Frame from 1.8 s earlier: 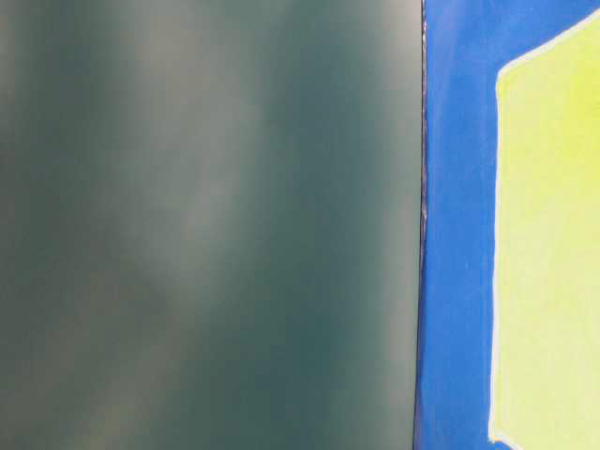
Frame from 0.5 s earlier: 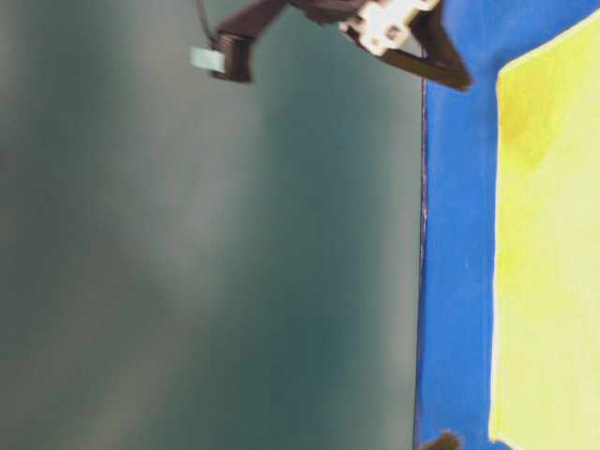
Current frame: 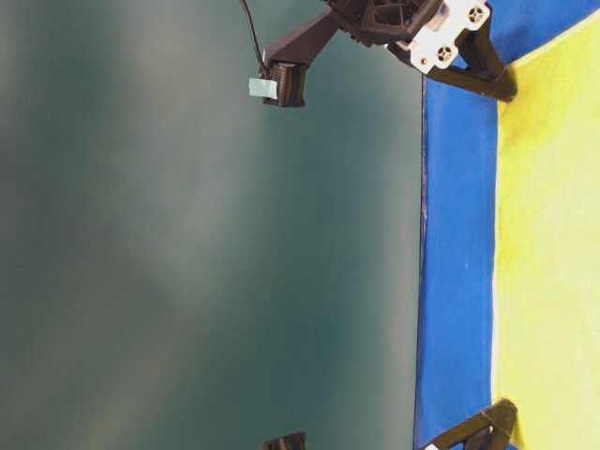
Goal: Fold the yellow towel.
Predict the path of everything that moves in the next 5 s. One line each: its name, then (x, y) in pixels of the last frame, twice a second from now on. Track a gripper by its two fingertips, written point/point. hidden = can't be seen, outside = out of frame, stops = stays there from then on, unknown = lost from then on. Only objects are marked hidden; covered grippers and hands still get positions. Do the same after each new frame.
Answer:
yellow towel: (549, 242) (549, 242) (538, 243) (537, 243) (575, 237) (593, 225) (593, 225) (593, 225) (594, 233) (595, 241) (592, 242)
left gripper: (515, 407)/(507, 401) (504, 414)/(501, 410) (483, 428)/(480, 424) (467, 440)/(463, 435) outside outside outside outside outside outside outside
right gripper: (515, 95)/(508, 98) (506, 90)/(503, 94) (481, 88)/(477, 92) (478, 77)/(473, 81) (561, 32)/(556, 37) outside outside outside outside (598, 28)/(598, 33) (597, 24)/(595, 29)

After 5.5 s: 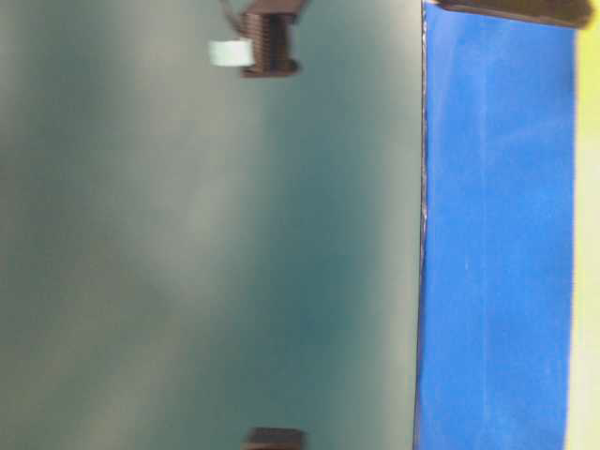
yellow towel: (586, 239) (480, 231) (439, 233) (406, 221) (442, 155) (478, 90) (512, 56) (534, 129) (537, 149) (546, 189) (546, 189)
left gripper: outside outside outside (294, 274)/(288, 267) outside outside outside (598, 152)/(598, 145) (598, 183)/(598, 171) (588, 329)/(561, 288) (366, 439)/(339, 413)
right gripper: (592, 17)/(587, 23) (389, 13)/(384, 20) (322, 47)/(317, 53) (281, 119)/(277, 124) outside outside outside (393, 179)/(388, 185) (396, 197)/(391, 203) (383, 188)/(376, 195) (292, 109)/(285, 116)

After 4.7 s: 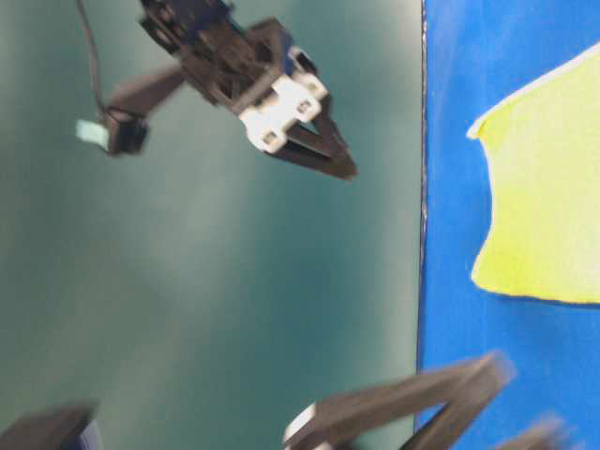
yellow towel: (546, 189) (546, 189) (546, 189) (546, 189) (546, 189) (547, 188) (535, 186) (518, 189) (489, 185) (504, 172) (560, 168)
left gripper: (565, 427)/(506, 364) (243, 446)/(235, 443) outside (304, 396)/(295, 389) (481, 289)/(474, 283) (501, 267)/(497, 263) (477, 270)/(472, 266) (445, 273)/(441, 268) (386, 273)/(381, 268) (433, 282)/(427, 276) (580, 304)/(575, 298)
right gripper: (356, 172)/(351, 178) (251, 70)/(244, 78) (235, 15)/(226, 22) (317, 72)/(311, 79) (463, 123)/(456, 129) (506, 131)/(501, 136) (481, 129)/(477, 133) (449, 131)/(445, 136) (390, 127)/(386, 132) (410, 107)/(405, 112) (534, 84)/(528, 92)

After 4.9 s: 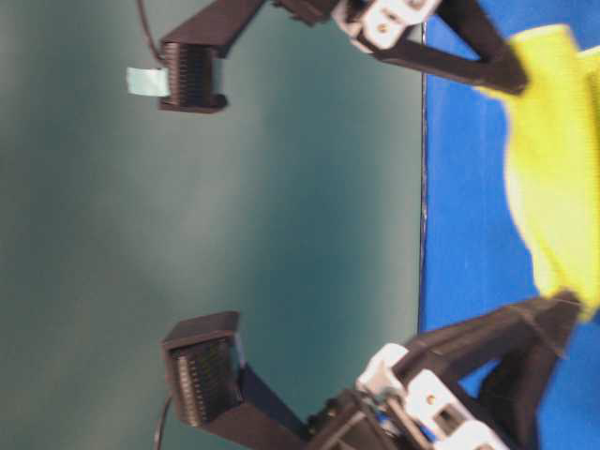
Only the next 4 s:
left gripper: (577, 302)/(571, 295) (595, 317)/(594, 310) (598, 321)/(598, 300) (467, 367)/(439, 339) outside outside outside outside outside
right gripper: (525, 84)/(519, 92) (580, 82)/(574, 90) (598, 77)/(574, 85) (447, 56)/(422, 70) outside outside outside outside outside

